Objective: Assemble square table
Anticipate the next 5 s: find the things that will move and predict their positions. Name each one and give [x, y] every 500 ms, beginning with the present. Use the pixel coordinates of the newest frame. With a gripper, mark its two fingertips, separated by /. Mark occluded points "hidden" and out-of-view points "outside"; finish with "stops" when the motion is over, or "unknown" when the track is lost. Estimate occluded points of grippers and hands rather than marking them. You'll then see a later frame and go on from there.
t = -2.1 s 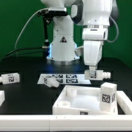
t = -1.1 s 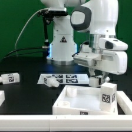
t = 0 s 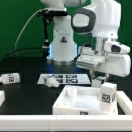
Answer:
gripper: [103, 84]/[96, 83] [107, 82]/[92, 78] [114, 78]/[106, 74] [112, 78]/[111, 76] [98, 80]/[110, 79] [95, 80]/[112, 80] [89, 79]/[108, 82] [87, 78]/[106, 81] [86, 74]/[103, 77] [87, 78]/[104, 81] [88, 79]/[105, 82]

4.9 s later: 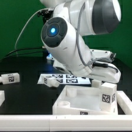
white table leg: [99, 82] [99, 83] [97, 81] [93, 75] [88, 69] [83, 63] [86, 62] [81, 71] [74, 81] [64, 83] [62, 86]
gripper: [86, 78]/[103, 81] [89, 80]/[105, 85] [89, 80]/[101, 84] [91, 79]/[98, 81] [80, 69]/[88, 69] [80, 65]/[88, 65] [82, 56]/[91, 55] [72, 68]/[83, 67] [71, 75]/[81, 75] [59, 77]/[69, 77] [59, 78]/[70, 79]

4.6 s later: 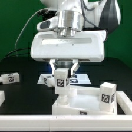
white table leg: [62, 84] [62, 86] [62, 89] [62, 90] [62, 90] [62, 90] [63, 90] [68, 91] [70, 92] [71, 93] [71, 93]
white square tabletop: [85, 102] [85, 101] [85, 101] [84, 101] [84, 101] [84, 101] [85, 101] [89, 101] [90, 100] stops
white table leg: [108, 97] [107, 97] [107, 96] [106, 96] [106, 97] [106, 97] [107, 96] [112, 94] [114, 93] stops
gripper: [58, 76]/[68, 77] [59, 79]/[69, 80] [59, 82]/[69, 83] [58, 83]/[68, 84] [56, 81]/[80, 82] [51, 84]/[74, 84] [56, 84]/[70, 84] [63, 84]/[70, 86] [71, 85]/[71, 88] [72, 83]/[70, 90] [68, 85]/[80, 90]

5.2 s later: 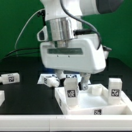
white table leg: [71, 93] [71, 93] [70, 94] [72, 94] [73, 94] [73, 94] [74, 95] [75, 95] stops
gripper: [65, 85]/[81, 89] [62, 87]/[83, 89] [69, 87]/[76, 89] [78, 88]/[76, 92] [80, 87]/[77, 95] [73, 89]/[87, 94] [68, 89]/[88, 92] [72, 90]/[80, 92] [78, 90]/[77, 94] [76, 89]/[80, 94] [69, 88]/[87, 93]

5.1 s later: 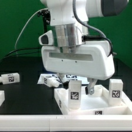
white table leg: [75, 95] [75, 95] [75, 96] [75, 97] [75, 97] [75, 97] [75, 97] [75, 97] [75, 97] stops
white square tabletop: [90, 101] [90, 101] [90, 101] [92, 102] [93, 103] [93, 103] [93, 103] [93, 103] [96, 104] stops
white table leg: [116, 93] [116, 93] [115, 93] [118, 95] [119, 96] [119, 96] [119, 96] [119, 96] [120, 98] stops
gripper: [67, 89]/[88, 93] [68, 90]/[84, 91] [71, 90]/[79, 92] [73, 90]/[73, 93] [66, 89]/[82, 93] [62, 90]/[88, 91] [66, 91]/[84, 92] [71, 89]/[78, 92] [75, 89]/[75, 92] [70, 88]/[81, 93] [64, 89]/[85, 92]

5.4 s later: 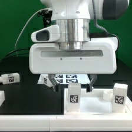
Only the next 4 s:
white table leg: [120, 98] [119, 98] [119, 95] [120, 98] [120, 98] [120, 98] [120, 98] [120, 98] [121, 97]
gripper: [59, 91]/[86, 91] [67, 91]/[78, 92] [68, 89]/[73, 92] [73, 89]/[72, 93] [72, 89]/[82, 95] [68, 91]/[86, 95] [62, 91]/[89, 92] [70, 91]/[81, 92] [72, 90]/[78, 93]

